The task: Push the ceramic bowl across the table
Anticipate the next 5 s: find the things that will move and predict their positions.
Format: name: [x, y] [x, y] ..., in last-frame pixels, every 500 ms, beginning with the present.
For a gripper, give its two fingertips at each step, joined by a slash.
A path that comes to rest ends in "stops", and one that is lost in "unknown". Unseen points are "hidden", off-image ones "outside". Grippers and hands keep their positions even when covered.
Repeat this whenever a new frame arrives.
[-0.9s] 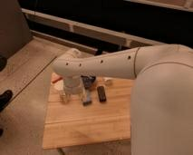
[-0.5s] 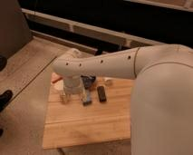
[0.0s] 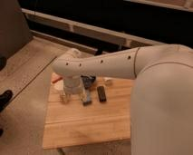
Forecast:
robot's right gripper: [67, 102]/[86, 100] [67, 102]/[86, 100] [67, 102]/[86, 100] [69, 96]/[87, 92] [68, 88]/[86, 85] [70, 88]/[88, 85] [80, 84]/[96, 82] [79, 85]/[95, 83] [80, 86]/[95, 86] [81, 87]/[95, 88] [77, 93]/[91, 92]

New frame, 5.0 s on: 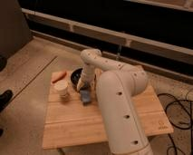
dark ceramic bowl: [83, 78] [83, 77] [80, 72] [78, 69] [78, 69] [78, 69] [78, 69] [78, 69] [78, 68] [79, 67] hidden
robot's right gripper: [77, 93]/[91, 92] [79, 92]/[91, 87] [79, 77]/[90, 72] [82, 72]/[94, 68] [85, 80]/[99, 76] [82, 86]/[96, 81] [81, 84]/[93, 78] [80, 80]/[92, 75] [81, 74]/[92, 69] [80, 73]/[92, 68] [80, 73]/[92, 68]

